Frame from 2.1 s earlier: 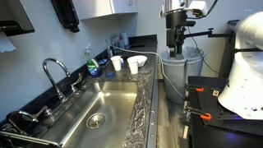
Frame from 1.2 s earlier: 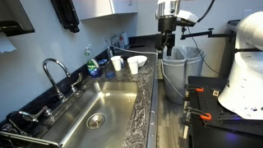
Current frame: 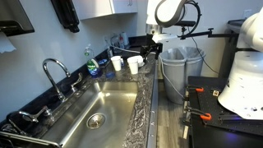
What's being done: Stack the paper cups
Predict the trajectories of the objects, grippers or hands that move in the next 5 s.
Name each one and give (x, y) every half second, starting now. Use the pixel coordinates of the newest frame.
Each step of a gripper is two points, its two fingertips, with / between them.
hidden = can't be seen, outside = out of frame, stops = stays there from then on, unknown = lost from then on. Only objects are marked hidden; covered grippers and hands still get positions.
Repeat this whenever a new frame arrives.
gripper: (155, 59)/(145, 62) (154, 60)/(143, 63) (150, 62)/(139, 65) (144, 63)/(135, 67) (142, 64)/(133, 68) (142, 63)/(133, 67) (140, 64)/(131, 68) (140, 64)/(131, 68) (139, 63)/(130, 67) (138, 64)/(129, 68) (143, 63)/(134, 66)

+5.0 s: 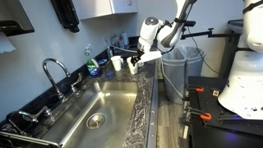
gripper: (143, 63)/(134, 66) (147, 62)/(137, 64) (145, 62)/(135, 65) (142, 62)/(133, 66) (142, 63)/(133, 66) (139, 63)/(130, 67) (138, 64)/(129, 68) (136, 65)/(128, 68) (134, 65)/(128, 67) (135, 65)/(130, 67) (138, 63)/(132, 66)

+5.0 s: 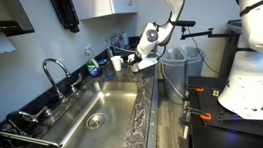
white paper cup: (134, 63) (130, 65) (127, 67) (125, 62) (125, 54) (123, 48) (122, 44) (119, 45) (117, 46) (115, 48) (115, 51)
gripper: (138, 63)/(132, 66) (135, 66)/(129, 68) (131, 67)/(126, 70) (130, 62)/(124, 65) (129, 55)/(123, 57) (128, 49)/(121, 50) (126, 45)/(120, 45) (124, 43)/(117, 43) (121, 46)/(114, 46) (119, 49)/(112, 50) (118, 52)/(112, 52)

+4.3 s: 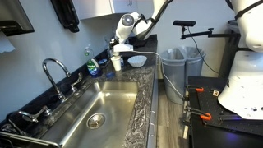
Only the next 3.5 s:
white paper cup: (115, 47) (115, 50) (115, 53) (115, 56) (115, 61) stops
gripper: (119, 48)/(113, 48) (119, 51)/(112, 52) (118, 52)/(112, 53) (120, 52)/(111, 53) (120, 50)/(110, 51) (124, 50)/(114, 51) (132, 54)/(122, 56) (135, 57)/(126, 60)

